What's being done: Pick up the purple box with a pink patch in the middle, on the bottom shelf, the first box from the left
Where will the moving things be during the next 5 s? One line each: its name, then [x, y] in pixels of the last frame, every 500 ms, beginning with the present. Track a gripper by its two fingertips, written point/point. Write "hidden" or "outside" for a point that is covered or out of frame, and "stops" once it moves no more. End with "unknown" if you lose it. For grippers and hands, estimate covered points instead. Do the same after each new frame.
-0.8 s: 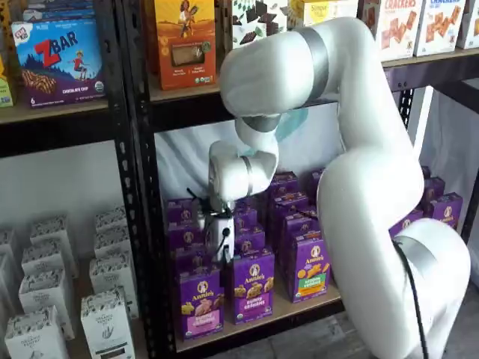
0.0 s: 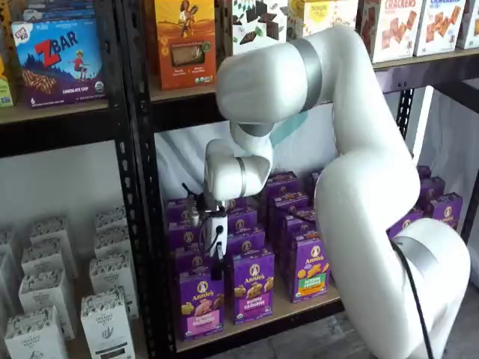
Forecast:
purple box with pink patch: [201, 304] [201, 304] [201, 304] [201, 304] [201, 305] [201, 305] [201, 306] [202, 307] [203, 309] [204, 311] [208, 313]
white gripper with black fingers: [217, 280]/[213, 266] [217, 285]/[211, 270] [215, 292]/[210, 277] [213, 297]/[208, 283] [212, 300]/[208, 286] [212, 300]/[209, 289] [212, 301]/[210, 292] [212, 300]/[210, 291] [213, 299]/[211, 291] [215, 300]/[213, 292] [219, 300]/[216, 292]

